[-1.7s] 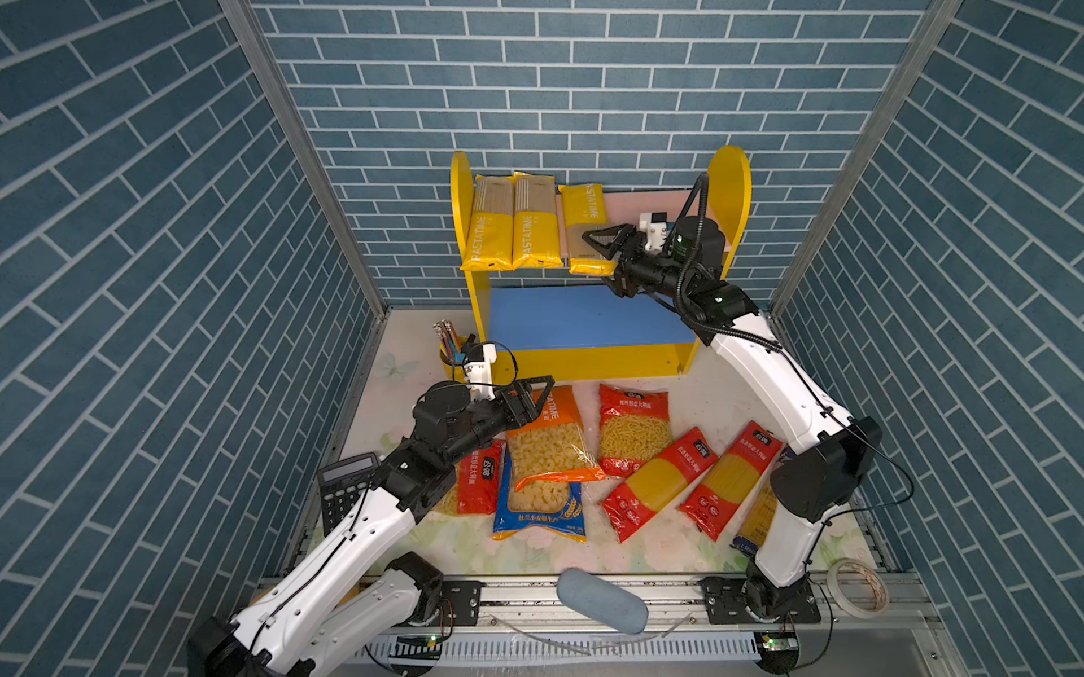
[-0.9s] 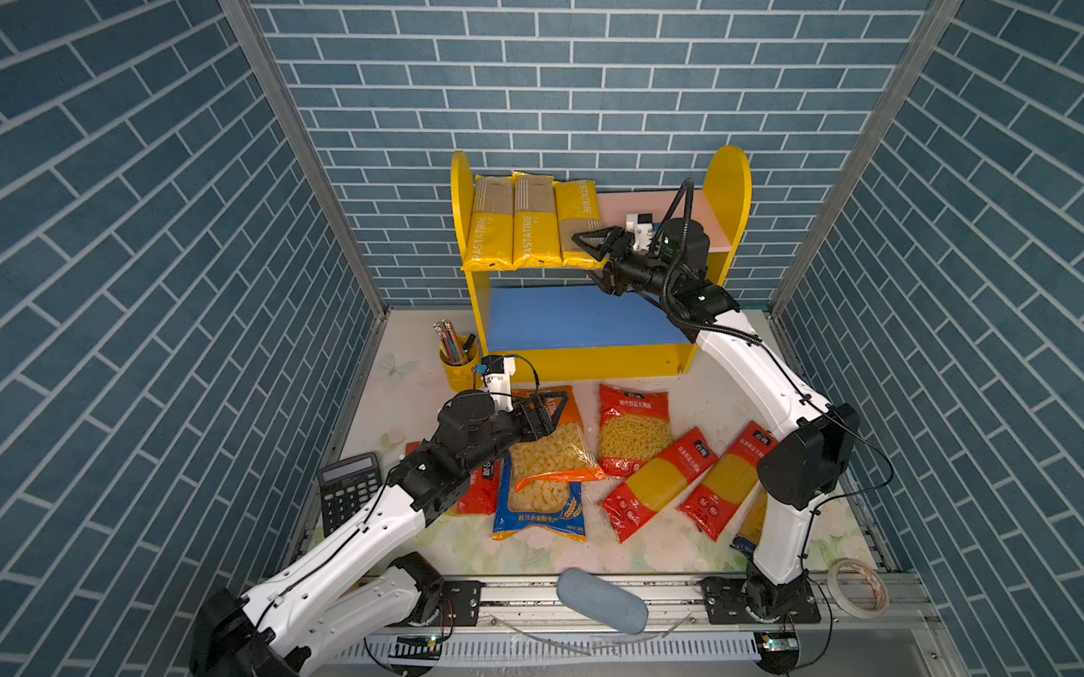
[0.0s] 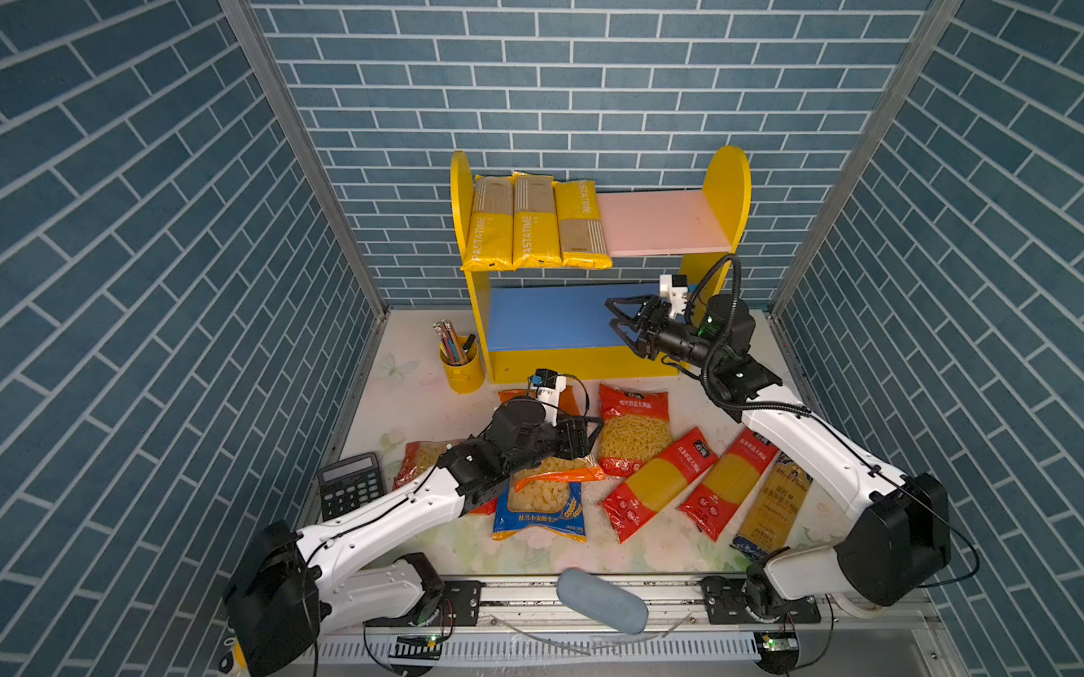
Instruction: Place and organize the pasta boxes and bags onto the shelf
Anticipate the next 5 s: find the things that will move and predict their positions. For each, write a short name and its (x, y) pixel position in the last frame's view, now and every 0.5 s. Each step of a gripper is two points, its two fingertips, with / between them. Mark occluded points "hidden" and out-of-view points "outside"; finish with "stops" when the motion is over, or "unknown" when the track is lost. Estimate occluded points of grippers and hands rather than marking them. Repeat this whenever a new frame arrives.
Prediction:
red spaghetti bag: (659, 482) (659, 482) (659, 482) (659, 482) (659, 482) (659, 482) (658, 481) (653, 476) (648, 476) (635, 465) (614, 457)
robot's left gripper: (576, 419)/(603, 423) (590, 435)/(618, 442) (596, 447)/(624, 456) (589, 451)/(618, 459) (585, 453)/(614, 461) (577, 460)/(606, 467) (605, 464)/(633, 475) (617, 485)/(638, 495) (620, 484)/(640, 493) (587, 440)/(614, 447) (575, 427)/(598, 428)
robot's right gripper: (608, 302)/(611, 321) (620, 397)/(629, 415) (628, 418)/(640, 436) (628, 424)/(641, 442) (634, 440)/(649, 458) (654, 457)/(671, 476) (664, 481)/(683, 500) (652, 470)/(666, 487) (651, 469)/(653, 471) (651, 457)/(653, 458) (616, 455)/(617, 455)

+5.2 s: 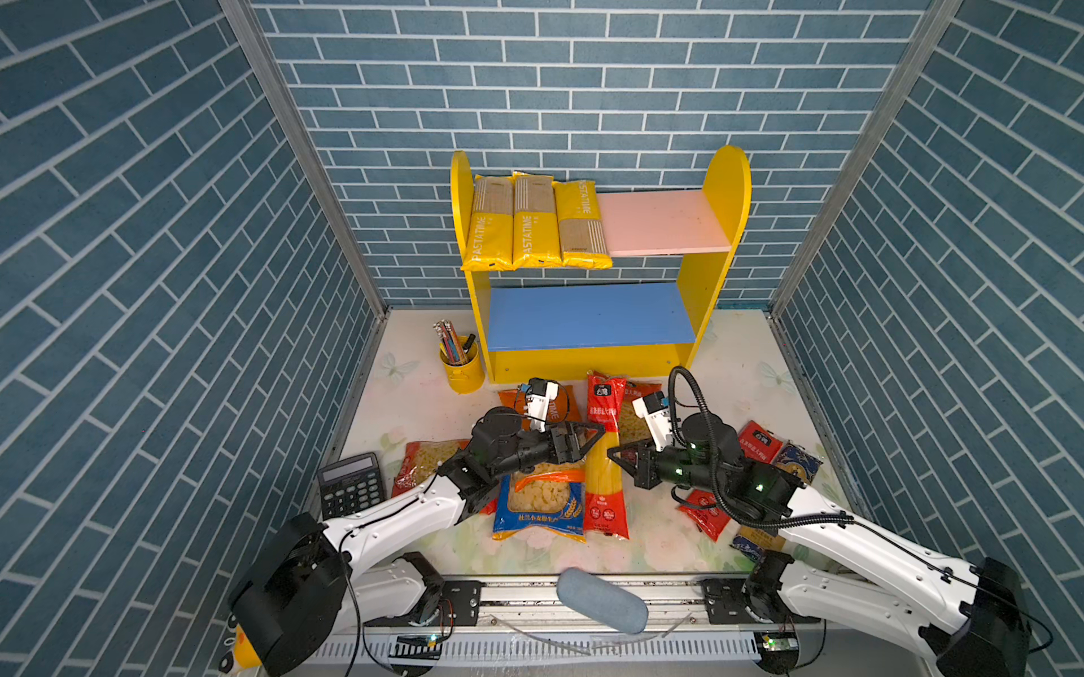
red spaghetti bag: (605, 455) (588, 454) (585, 451) (583, 448) (582, 431) (594, 429) (615, 459) (615, 459) (615, 454) (615, 447) (592, 443)
robot's left gripper: (582, 429)/(604, 429) (594, 428)/(610, 428) (588, 419)/(599, 421) (585, 416)/(589, 417) (585, 407)/(590, 407) (575, 327)/(575, 327) (564, 328)/(568, 327) (590, 449)/(606, 450) (586, 458)/(602, 458) (556, 429)/(574, 426) (565, 433)/(584, 426)
robot's right gripper: (608, 452)/(609, 452) (593, 447)/(594, 447) (591, 445)/(592, 444) (588, 443)/(588, 443) (587, 429)/(591, 426) (594, 431)/(605, 428) (614, 424)/(632, 427) (633, 456)/(654, 465) (619, 470)/(631, 475) (618, 466)/(620, 466) (598, 460)/(599, 460)

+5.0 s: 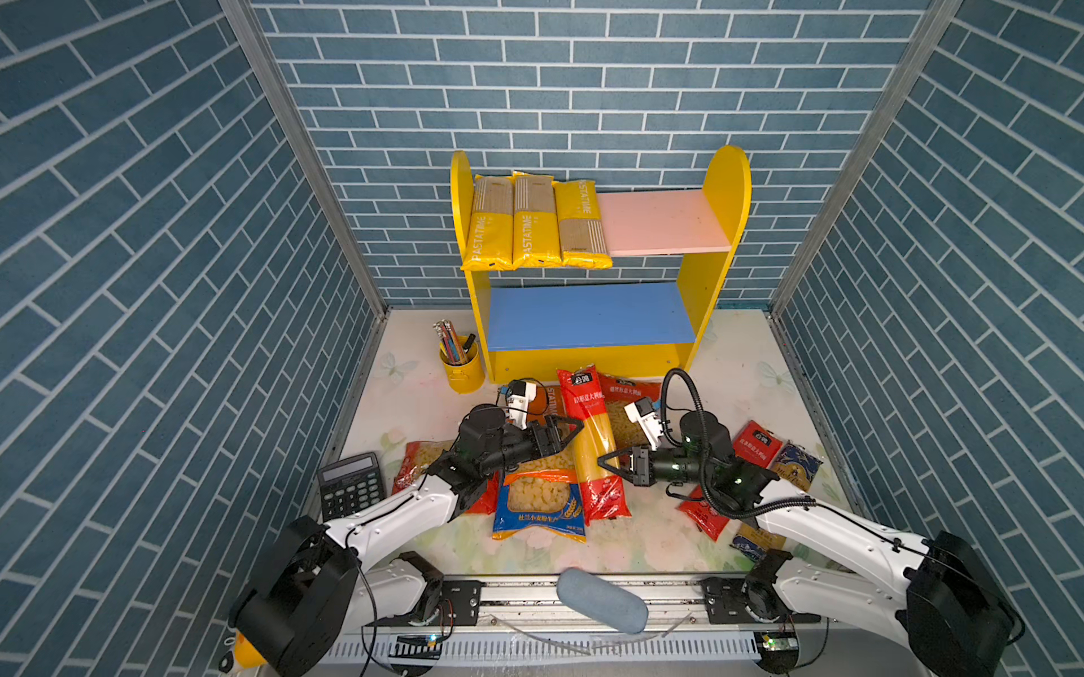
red spaghetti bag: (593, 443) (587, 438) (591, 397) (590, 357) (590, 337) (596, 285) (658, 212) (635, 216) (628, 222) (629, 230) (633, 235)
robot's left gripper: (563, 432)/(583, 425) (580, 424)/(588, 421) (587, 367)/(589, 365) (586, 333)/(589, 332) (582, 320)/(587, 316) (576, 301)/(587, 299) (556, 358)/(570, 357) (544, 384)/(559, 382) (552, 387)/(567, 385) (556, 389)/(571, 386) (609, 422)/(634, 431)
robot's right gripper: (599, 461)/(601, 461) (590, 459)/(592, 459) (604, 447)/(610, 445) (612, 415)/(612, 413) (606, 392)/(605, 392) (616, 336)/(615, 336) (663, 242)/(664, 248) (638, 242)/(638, 249) (624, 234)/(625, 250) (650, 262)/(656, 281) (664, 358)/(676, 373)

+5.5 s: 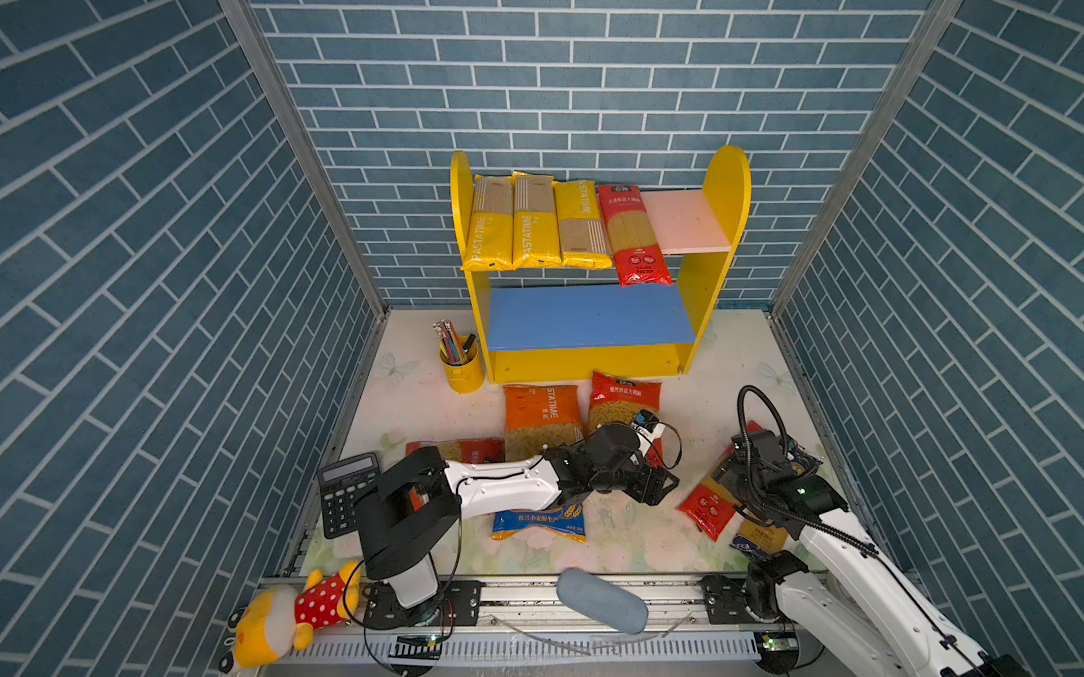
red spaghetti bag: (732, 479) (731, 478) (724, 468) (686, 444) (642, 426) (607, 417) (597, 404) (580, 384) (564, 362) (569, 367) (565, 372)
robot's left gripper: (651, 467)/(677, 482) (655, 467)/(681, 483) (655, 467)/(681, 483) (634, 443)/(659, 453) (583, 419)/(605, 417) (598, 415)/(612, 410) (602, 402)/(607, 400) (566, 367)/(571, 365) (561, 354)/(565, 351) (564, 359)/(570, 353) (552, 364)/(562, 354)
robot's right gripper: (723, 468)/(751, 493) (725, 486)/(745, 510) (717, 478)/(719, 482) (693, 456)/(694, 457) (639, 440)/(640, 440) (605, 433)/(605, 433) (606, 425)/(610, 424) (603, 431)/(616, 431) (581, 423)/(594, 425) (582, 406)/(586, 407) (576, 407)/(578, 407)

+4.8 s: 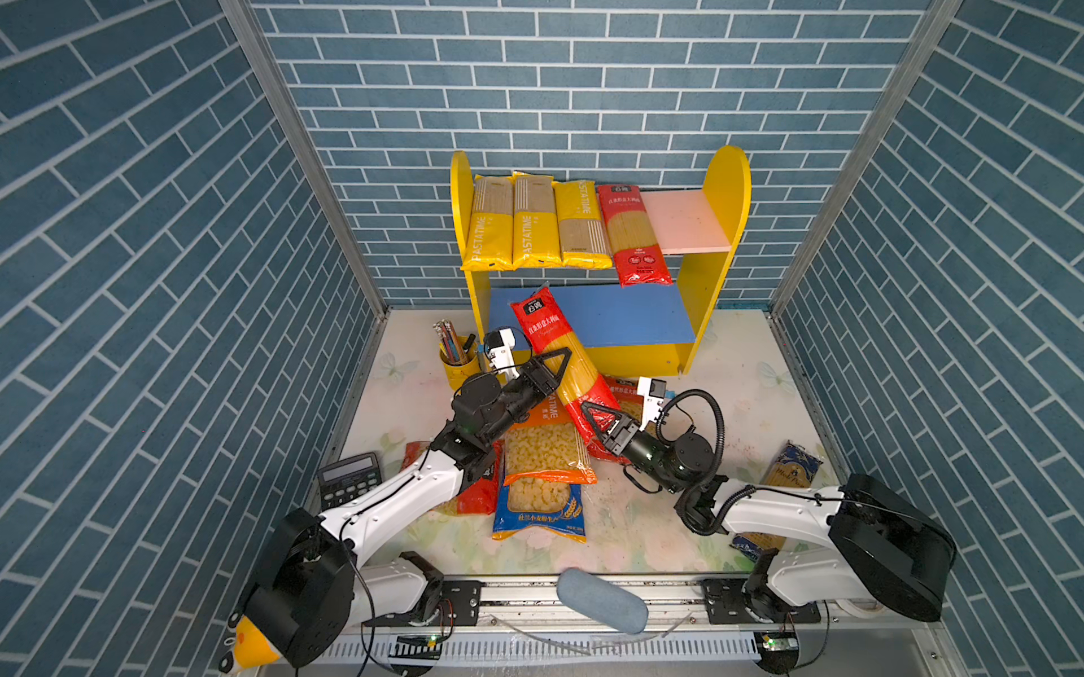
red spaghetti bag: (571, 369) (557, 376) (600, 299) (672, 227) (687, 214) (671, 216) (675, 229) (683, 240) (680, 236) (677, 231) (674, 227)
robot's left gripper: (562, 358)/(570, 351) (529, 369)/(543, 362) (527, 364)/(547, 365) (548, 391)/(572, 396) (560, 409)/(582, 414) (560, 410)/(583, 416) (564, 412)/(586, 417) (575, 418)/(599, 423) (579, 415)/(603, 421) (581, 416)/(605, 422) (609, 427)/(638, 442)
robot's right gripper: (584, 404)/(585, 404) (573, 413)/(574, 413) (625, 347)/(625, 347) (685, 260)/(686, 265) (695, 236)/(697, 244) (676, 232)/(676, 241) (683, 232)/(684, 256) (692, 264)/(693, 279) (676, 249)/(678, 263) (679, 262)/(685, 292) (687, 366)/(701, 388)

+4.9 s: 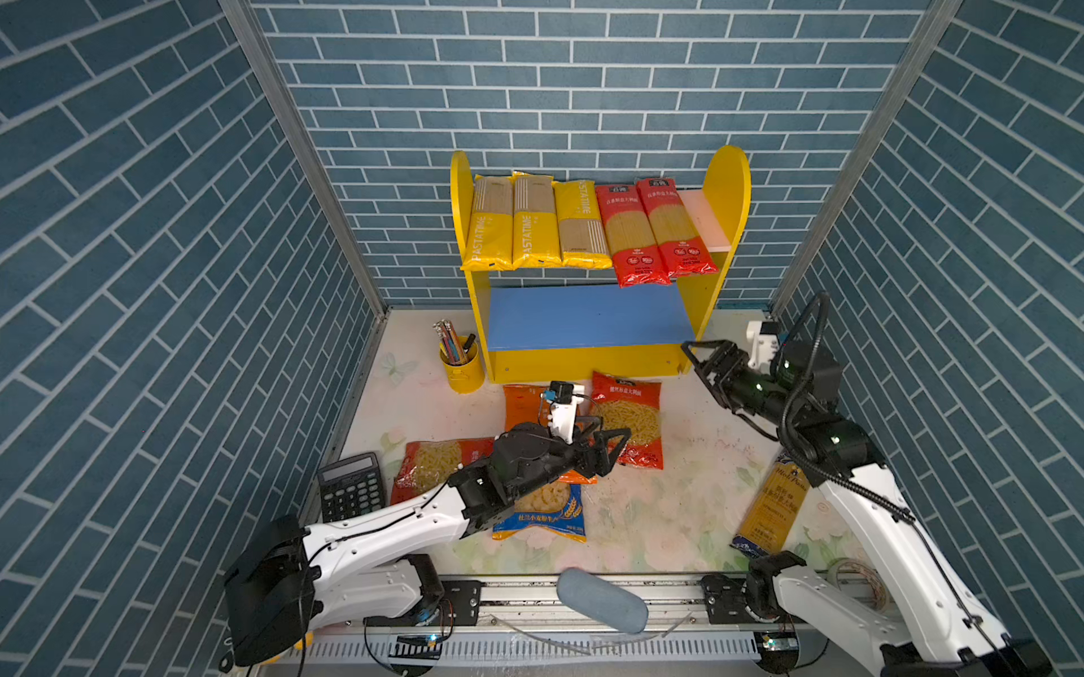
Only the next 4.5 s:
dark blue spaghetti bag: (776, 503) (772, 500) (748, 484) (723, 468) (718, 465) (716, 464) (713, 464) (717, 467) (708, 440) (653, 445)
robot's left gripper: (601, 420)/(629, 433) (632, 458)/(662, 478) (631, 459)/(661, 478) (628, 457)/(658, 477) (622, 455)/(653, 475) (630, 458)/(660, 476) (631, 459)/(662, 477) (623, 463)/(654, 480) (602, 437)/(634, 449) (568, 418)/(596, 421)
robot's right gripper: (685, 344)/(696, 365) (721, 441)/(751, 474) (755, 468)/(775, 505) (700, 444)/(721, 467) (695, 425)/(722, 448) (736, 464)/(755, 496) (726, 455)/(736, 477) (730, 456)/(731, 460) (718, 421)/(720, 422) (656, 430)/(658, 431)

